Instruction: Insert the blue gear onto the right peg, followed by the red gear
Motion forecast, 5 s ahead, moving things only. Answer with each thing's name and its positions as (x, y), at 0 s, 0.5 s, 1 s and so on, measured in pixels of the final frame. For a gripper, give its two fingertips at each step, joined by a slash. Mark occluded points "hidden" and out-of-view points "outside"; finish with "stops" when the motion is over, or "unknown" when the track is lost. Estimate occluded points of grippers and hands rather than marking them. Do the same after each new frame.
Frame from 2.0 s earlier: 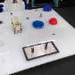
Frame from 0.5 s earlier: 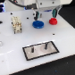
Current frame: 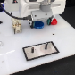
blue gear: (38, 24) (38, 24) (41, 24) (43, 22) (46, 20) (50, 22) (52, 28) (52, 38) (50, 43) (50, 41) (48, 42)
gripper: (33, 25)/(48, 23) (33, 26)/(48, 23) (35, 25)/(47, 24) (38, 22)/(48, 21) (41, 21)/(52, 19) (43, 22)/(56, 20) (44, 29)/(58, 27) (43, 40)/(58, 37) (41, 46)/(56, 43) (41, 44)/(56, 41) (40, 44)/(54, 42)

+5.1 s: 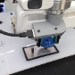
blue gear: (48, 42) (48, 42) (48, 42) (48, 43) (48, 43) (48, 44) (47, 46) (47, 48) (46, 48) stops
gripper: (40, 44)/(54, 42) (40, 44)/(54, 42) (40, 44)/(54, 42) (40, 45)/(54, 42) (41, 44)/(56, 41) (39, 47)/(54, 44) (39, 48)/(53, 46) (39, 51)/(53, 49) (38, 47)/(58, 44) (39, 35)/(60, 32) (39, 25)/(58, 22)

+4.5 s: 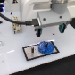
red gear: hidden hidden (53, 21) (53, 21) (53, 21) (53, 21) (53, 21) (54, 21) (56, 20) (59, 16) (58, 14)
gripper: (39, 35)/(60, 32) (39, 25)/(58, 22) (44, 19)/(61, 17) (51, 16)/(66, 14) (52, 19)/(66, 17) (50, 23)/(64, 21) (49, 22)/(62, 20) (50, 22)/(62, 20) (53, 21)/(60, 20) (56, 16)/(63, 15) (54, 13)/(62, 12)

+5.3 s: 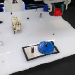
red gear: (58, 12) (60, 15) (61, 19) (60, 27) (59, 35) (57, 38) (54, 41) (52, 44) (53, 41) (52, 41) (52, 42)
gripper: (53, 13)/(62, 12) (54, 14)/(63, 13) (57, 19)/(68, 18) (58, 28)/(69, 27) (54, 37)/(65, 35) (49, 41)/(60, 40) (48, 43)/(58, 41) (46, 45)/(57, 44) (47, 43)/(57, 42) (46, 43)/(57, 41) (46, 43)/(56, 42)

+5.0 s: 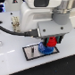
red gear: (52, 42) (52, 42) (51, 42) (50, 42) (49, 43) (49, 43) (49, 43) stops
gripper: (46, 43)/(56, 42) (46, 43)/(56, 42) (47, 41)/(57, 40) (46, 40)/(57, 39) (43, 44)/(54, 42) (42, 45)/(53, 43) (43, 44)/(54, 43) (44, 43)/(54, 41) (43, 45)/(53, 43) (44, 43)/(55, 42) (45, 42)/(56, 40)

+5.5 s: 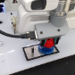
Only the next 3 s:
red gear: (49, 43) (50, 42) (50, 41) (50, 41) (50, 40) (50, 40) (48, 44)
gripper: (43, 44)/(53, 43) (43, 45)/(53, 43) (45, 42)/(55, 41) (44, 42)/(54, 41) (44, 42)/(55, 40) (44, 42)/(54, 41) (41, 47)/(51, 45)

